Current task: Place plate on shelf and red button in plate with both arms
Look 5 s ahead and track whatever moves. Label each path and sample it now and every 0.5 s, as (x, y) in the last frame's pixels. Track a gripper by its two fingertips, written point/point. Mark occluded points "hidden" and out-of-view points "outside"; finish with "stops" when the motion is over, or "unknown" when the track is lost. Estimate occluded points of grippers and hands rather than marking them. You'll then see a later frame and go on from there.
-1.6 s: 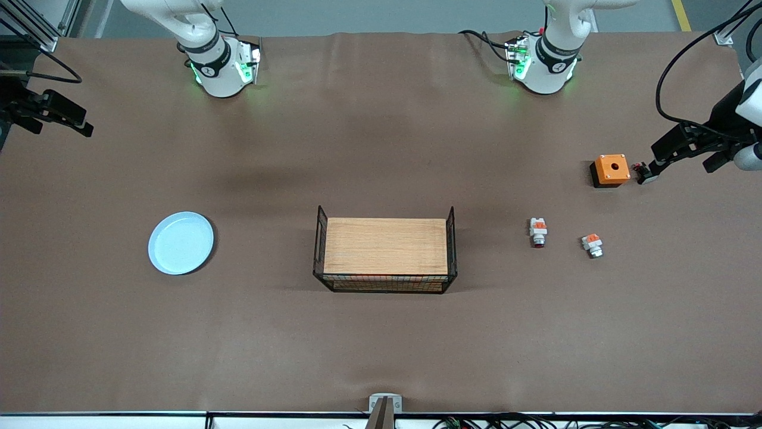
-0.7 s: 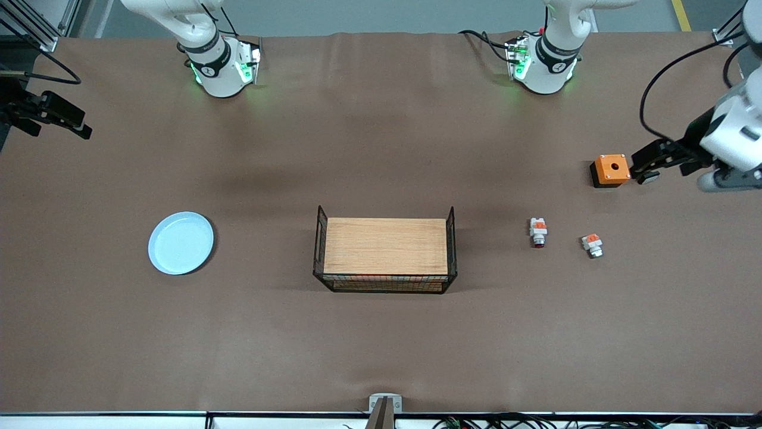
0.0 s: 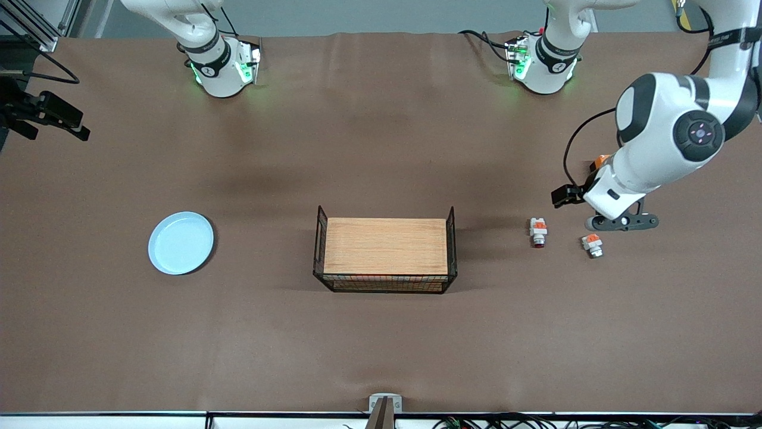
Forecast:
red push button with white body: (538, 231) (538, 231) (538, 231) (538, 231) (538, 231) (538, 231) (538, 233) (540, 235) (548, 240) (553, 240) (558, 241)
robot's left gripper: (556, 206)/(593, 204) (539, 217)/(572, 216) (524, 224)/(555, 223) (519, 231)/(549, 231) (519, 234)/(548, 233) (524, 234)/(543, 234) (527, 234)/(540, 234) (529, 238)/(542, 238) (538, 240)/(552, 239) (546, 240)/(560, 239) (548, 242)/(563, 240)
robot's right gripper: (37, 135)/(86, 136) (35, 134)/(84, 135) (39, 133)/(87, 135) (40, 133)/(88, 135) (40, 133)/(88, 135) (34, 130)/(82, 133) (66, 168)/(109, 172) (83, 208)/(122, 213) (105, 239)/(140, 240) (120, 244)/(151, 244) (129, 240)/(158, 241)

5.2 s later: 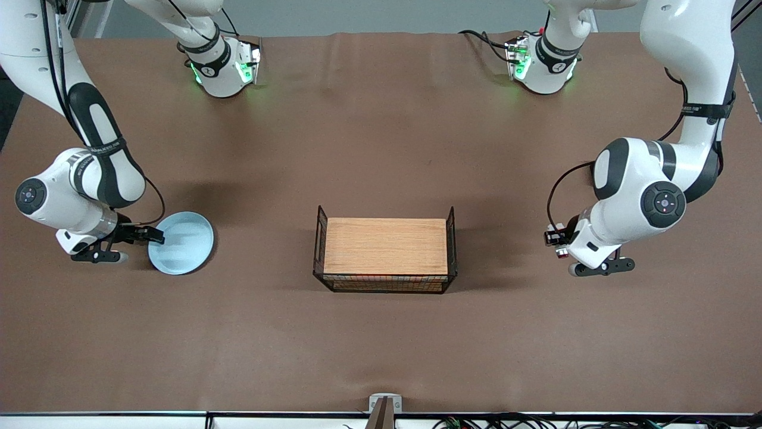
light blue plate: (181, 243) (181, 243) (178, 244) (171, 247) (152, 239) (132, 224) (194, 197) (273, 175) (330, 189) (360, 207) (377, 223)
red push button with white body: (560, 241) (559, 241) (558, 241) (558, 241) (558, 241) (559, 242) (569, 230) (578, 213) (540, 200) (511, 190) (503, 191)
robot's left gripper: (549, 243)/(564, 241) (548, 243)/(563, 241) (547, 243)/(562, 241) (547, 243)/(562, 241) (547, 243)/(562, 241) (549, 245)/(563, 243) (563, 232)/(579, 229) (566, 218)/(583, 213) (531, 209)/(544, 198) (500, 198)/(510, 184) (497, 200)/(505, 185)
robot's right gripper: (131, 240)/(160, 240) (142, 240)/(162, 241) (151, 241)/(156, 241) (143, 244)/(144, 244) (116, 241)/(117, 242) (99, 201)/(100, 202) (165, 159)/(166, 161) (263, 131)/(263, 133) (329, 147)/(329, 148) (363, 168)/(363, 169) (381, 184)/(381, 185)

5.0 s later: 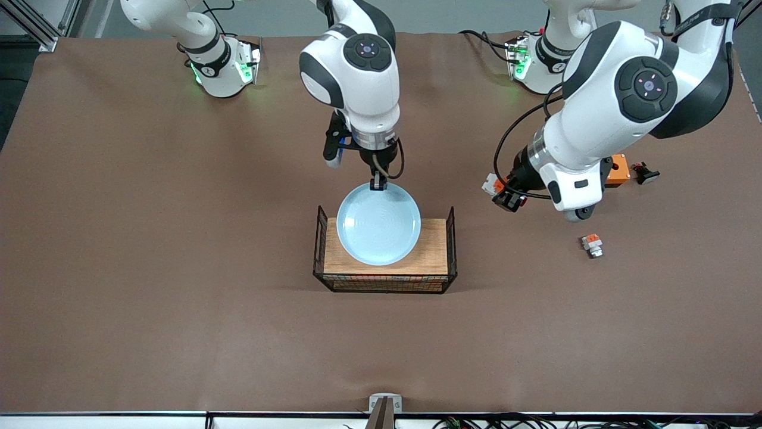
light blue plate: (379, 224) (385, 232) (389, 238) stops
red push button with white body: (502, 192) (495, 199) (489, 206) (488, 208) (485, 209) (475, 210) (445, 212) (416, 215) (388, 218) (390, 240) (387, 244)
robot's left gripper: (497, 201)/(505, 186) (486, 209)/(493, 193) (484, 216)/(491, 200) (484, 217)/(491, 201) (479, 217)/(486, 201) (475, 219)/(479, 202) (444, 221)/(447, 204) (408, 221)/(409, 205) (383, 230)/(384, 214) (386, 252)/(387, 237) (382, 255)/(383, 240)
robot's right gripper: (382, 186)/(382, 187) (393, 199)/(393, 200) (395, 204)/(395, 205) (395, 206)/(395, 207) (397, 199)/(394, 217) (389, 194)/(388, 227) (316, 196)/(337, 229) (212, 201)/(250, 225) (113, 209)/(160, 217) (67, 209)/(114, 213) (49, 209)/(96, 211)

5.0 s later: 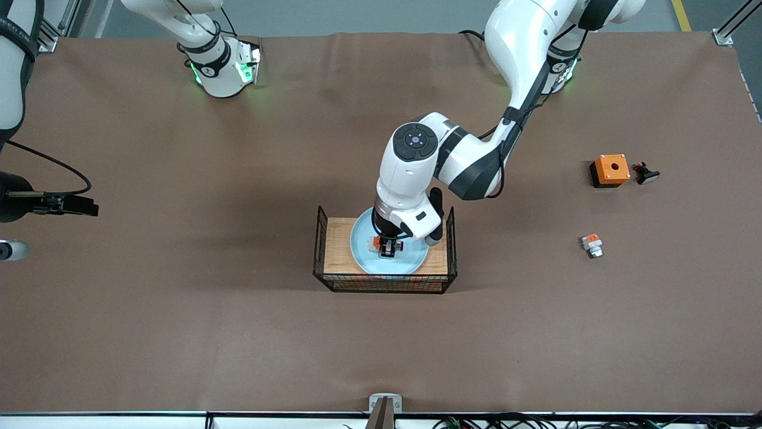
robot's left gripper: (382, 255)/(383, 241) (384, 257)/(385, 243) (382, 262)/(384, 239) (388, 257)/(390, 221) (448, 224)/(458, 185) (538, 185)/(562, 147) (613, 166)/(643, 134) (646, 170)/(681, 146) (671, 180)/(707, 159) (664, 176)/(708, 165) (660, 178)/(708, 175)
robot's right gripper: (47, 209)/(95, 210) (46, 203)/(93, 205) (14, 166)/(66, 168) (15, 150)/(66, 152) (27, 137)/(75, 139) (24, 138)/(73, 140) (16, 138)/(66, 140) stops

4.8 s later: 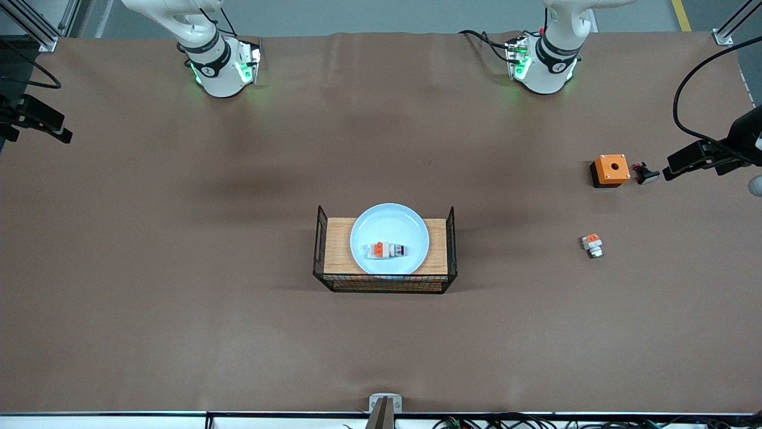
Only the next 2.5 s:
robot's left gripper: (667, 176)/(714, 171) (650, 177)/(699, 175) (652, 177)/(702, 175) (651, 175)/(701, 175) (649, 168)/(700, 168) (647, 160)/(698, 159)

